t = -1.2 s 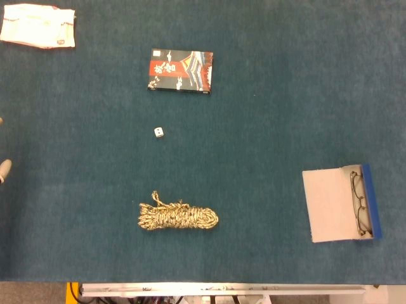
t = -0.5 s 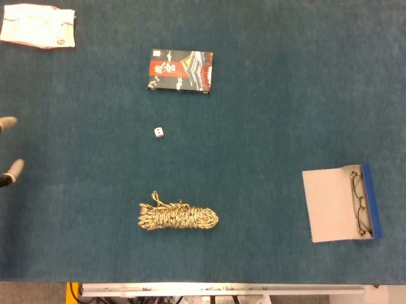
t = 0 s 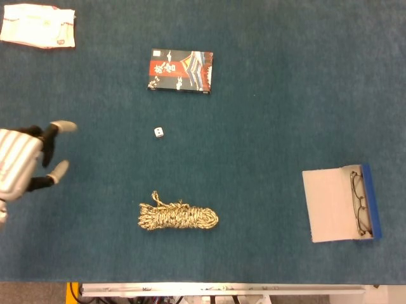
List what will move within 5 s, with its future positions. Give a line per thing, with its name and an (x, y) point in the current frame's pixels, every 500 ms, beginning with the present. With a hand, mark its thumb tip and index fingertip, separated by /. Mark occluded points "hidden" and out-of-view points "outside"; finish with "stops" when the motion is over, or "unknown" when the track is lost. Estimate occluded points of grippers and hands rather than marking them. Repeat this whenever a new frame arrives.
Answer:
left robot hand: (67, 162)/(76, 127) (91, 150)/(110, 145) (118, 151)/(135, 147) (128, 152)/(146, 148) (134, 150)/(150, 146) (139, 145)/(154, 142) (143, 142)/(158, 140) (145, 141)/(160, 141) (146, 140)/(161, 140) (144, 136)/(159, 136) (143, 131)/(157, 130)

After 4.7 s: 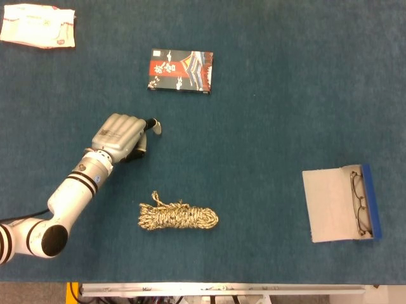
small white die: (156, 127) (156, 123) (157, 122) (157, 122) (156, 121) (155, 119) (155, 118) (154, 114) (154, 110) stops
left robot hand: (144, 134)/(159, 134) (142, 129)/(156, 128) (147, 134)/(162, 132) (147, 133)/(161, 132) (145, 131)/(158, 130) (141, 128)/(155, 128) (141, 126)/(154, 125) (141, 122)/(154, 121) (143, 118)/(155, 117) (145, 117)/(157, 114) (122, 127)/(136, 113)

